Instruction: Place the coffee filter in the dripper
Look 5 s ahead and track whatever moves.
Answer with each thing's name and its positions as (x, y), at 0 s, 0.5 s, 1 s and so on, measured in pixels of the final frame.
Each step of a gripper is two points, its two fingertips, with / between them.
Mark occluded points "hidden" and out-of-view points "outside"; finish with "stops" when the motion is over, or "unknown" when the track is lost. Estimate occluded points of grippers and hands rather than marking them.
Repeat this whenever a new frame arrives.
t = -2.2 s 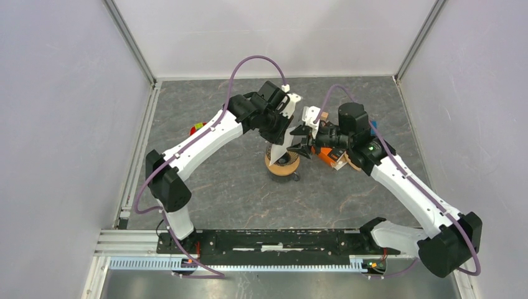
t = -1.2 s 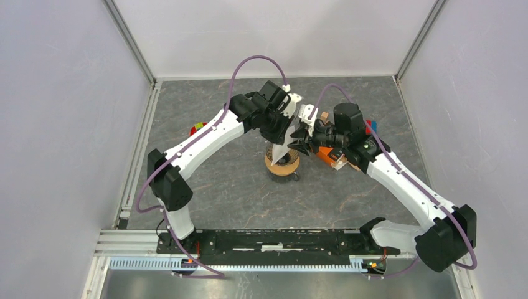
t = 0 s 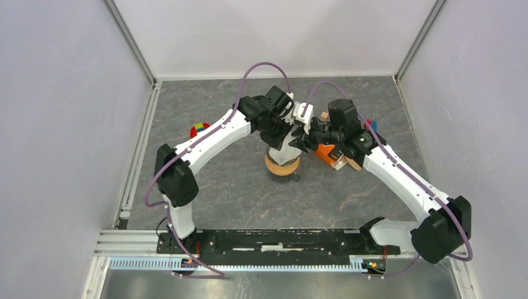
robot's left gripper: (280, 149)/(280, 149) (282, 147)/(282, 147) (280, 147)/(281, 148) (277, 147)/(280, 149) (275, 145)/(280, 149) (273, 142)/(279, 147) (272, 139)/(277, 144) (272, 146)/(272, 146) (270, 151)/(270, 151) (270, 149)/(271, 150) (270, 144)/(273, 148)

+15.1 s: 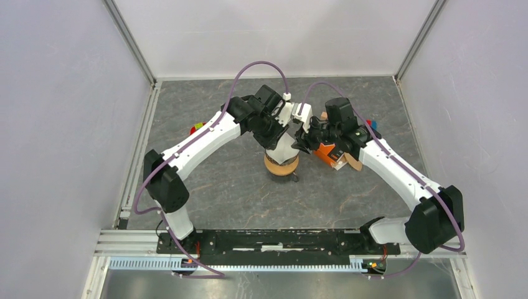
robot's left gripper: (272, 145)/(275, 148) (269, 143)/(274, 150) (266, 140)/(273, 148) (263, 134)/(272, 143) (261, 136)/(270, 145) (260, 139)/(268, 148) (261, 136)/(270, 146) (261, 134)/(271, 146) (267, 132)/(272, 138) stops

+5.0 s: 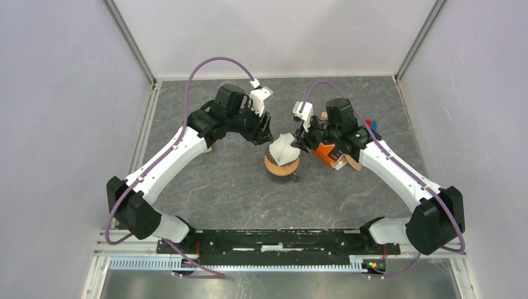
robot's left gripper: (265, 131)/(273, 138) (272, 141)/(276, 143) (275, 143)/(275, 143) (274, 145)/(274, 145) (272, 144)/(272, 144) (273, 144)/(273, 144) (272, 144)/(272, 144) (272, 141)/(273, 142) (270, 140)/(275, 144) (268, 139)/(275, 144) (266, 135)/(274, 142)
robot's right gripper: (291, 144)/(294, 135) (292, 142)/(295, 136) (293, 142)/(294, 140) (293, 143)/(293, 143) (293, 143)/(293, 143) (293, 143)/(293, 143) (292, 143)/(292, 143) (292, 144)/(293, 140) (291, 142)/(296, 130) (288, 145)/(291, 131) (284, 158)/(286, 146)

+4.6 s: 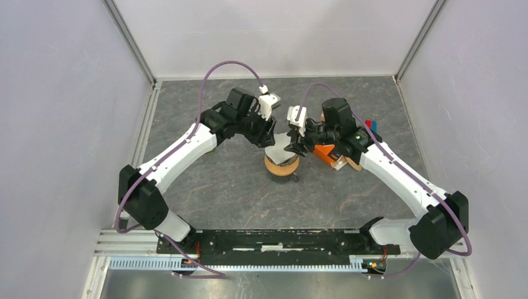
robot's left gripper: (267, 137)/(275, 143) (265, 135)/(273, 142) (264, 136)/(272, 143) (264, 139)/(271, 145) (264, 140)/(270, 147) (264, 138)/(271, 145) (264, 135)/(272, 143) (263, 132)/(271, 141) (259, 128)/(269, 139) (245, 111)/(263, 125) (237, 106)/(256, 116)
robot's right gripper: (285, 148)/(287, 135) (286, 161)/(287, 150) (286, 161)/(287, 150) (285, 161)/(286, 150) (285, 160)/(286, 149) (283, 153)/(284, 141) (283, 152)/(285, 140) (287, 159)/(289, 148) (284, 150)/(286, 137) (289, 136)/(295, 119) (304, 115)/(320, 96)

